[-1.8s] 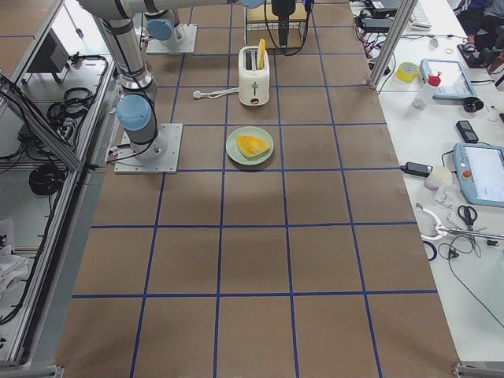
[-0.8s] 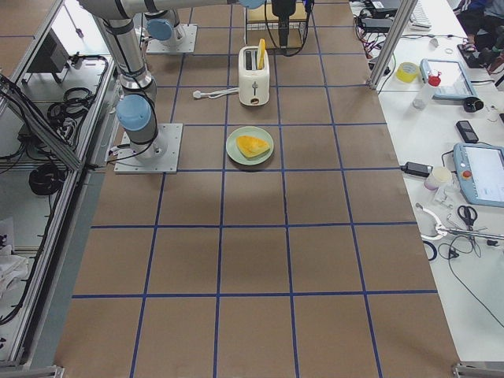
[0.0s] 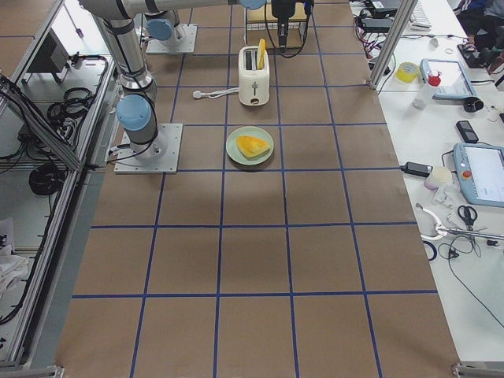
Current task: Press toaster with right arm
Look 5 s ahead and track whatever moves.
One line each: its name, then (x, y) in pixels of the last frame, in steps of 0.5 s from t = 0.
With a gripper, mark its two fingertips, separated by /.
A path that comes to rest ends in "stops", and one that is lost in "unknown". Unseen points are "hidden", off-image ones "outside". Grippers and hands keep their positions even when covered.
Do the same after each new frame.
robot's right gripper: (283, 50)/(283, 54) (284, 55)/(284, 55) (280, 57)/(280, 57) (274, 58)/(274, 58) (266, 63)/(266, 63) (258, 75)/(258, 75) (253, 79)/(253, 80) (254, 84)/(254, 84) (254, 85)/(254, 85) (255, 88)/(255, 89) (254, 92)/(254, 92)

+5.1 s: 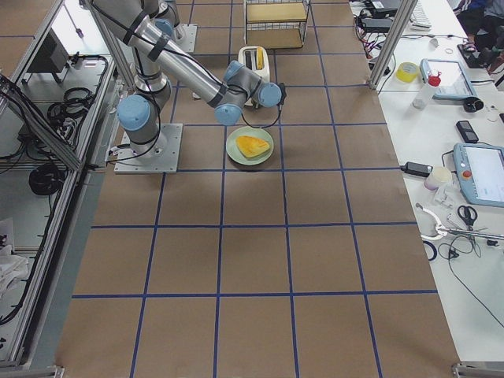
robot's right gripper: (254, 92)/(254, 92) (254, 94)/(254, 94) (254, 94)/(254, 94) (256, 92)/(256, 92) (264, 90)/(264, 90) (273, 85)/(273, 85) (281, 68)/(281, 68) (285, 58)/(285, 58) (288, 57)/(288, 57) (291, 49)/(290, 60) (289, 44)/(290, 60)

